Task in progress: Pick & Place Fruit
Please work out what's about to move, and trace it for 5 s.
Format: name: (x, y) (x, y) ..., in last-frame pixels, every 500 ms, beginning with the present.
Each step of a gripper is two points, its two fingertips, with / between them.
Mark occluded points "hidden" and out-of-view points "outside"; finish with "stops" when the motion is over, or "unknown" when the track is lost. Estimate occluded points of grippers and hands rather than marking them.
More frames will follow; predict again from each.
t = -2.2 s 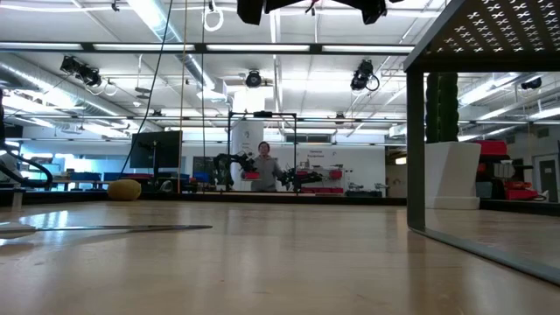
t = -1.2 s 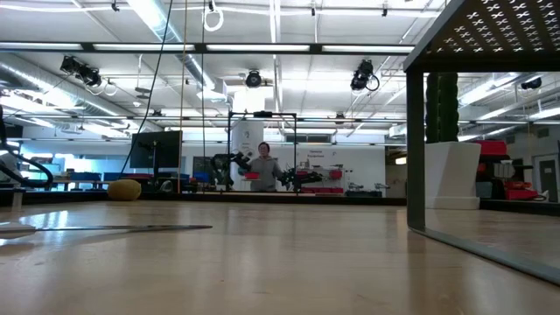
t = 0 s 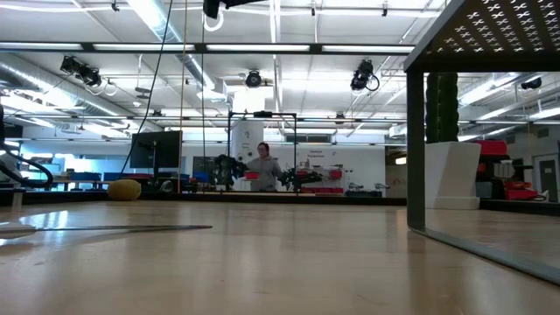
robot's left gripper: outside outside (230, 43)/(242, 15) (22, 67)/(37, 44) outside outside outside outside outside outside (229, 42)/(235, 41)

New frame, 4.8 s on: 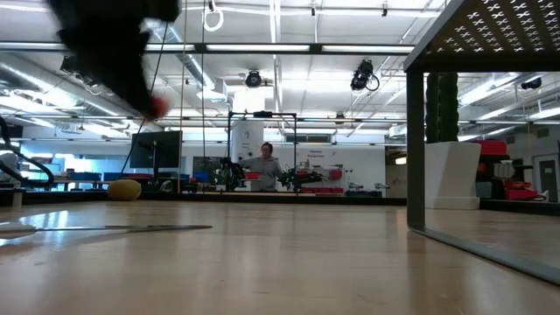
robot's left gripper: (148, 120)/(152, 119) outside outside outside outside outside outside outside outside outside outside

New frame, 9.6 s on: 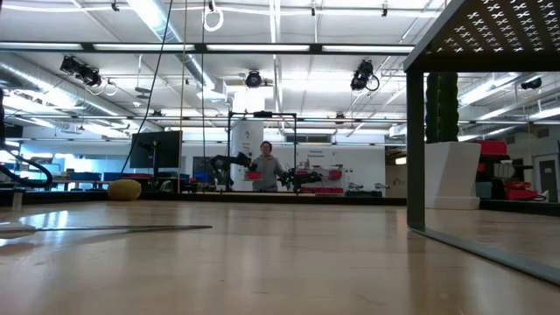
robot's left gripper: outside (298, 20)/(317, 16) (238, 101)/(254, 109) (194, 128)/(212, 123) (147, 133)/(169, 133) (130, 159)/(152, 162) (125, 173)/(147, 176) (116, 174)/(138, 176) (125, 175)/(146, 176) (118, 179)/(140, 182) (120, 169)/(140, 175)

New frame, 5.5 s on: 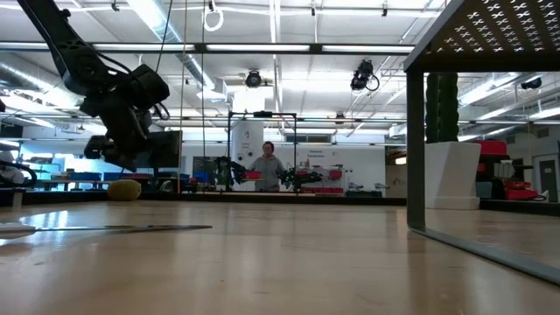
robot's left gripper: (135, 170)/(155, 171) (142, 162)/(163, 162) (132, 158)/(152, 160) (146, 172)/(166, 176) (141, 158)/(155, 167) (140, 164)/(149, 172) (126, 171)/(132, 178) (126, 176)/(132, 185) (118, 185)/(123, 195) (121, 189)/(125, 200) (128, 190)/(131, 198)
robot's right gripper: outside outside outside outside outside outside outside/(431, 3) (437, 18)/(408, 23) (426, 31)/(400, 35) (429, 36)/(403, 41) outside

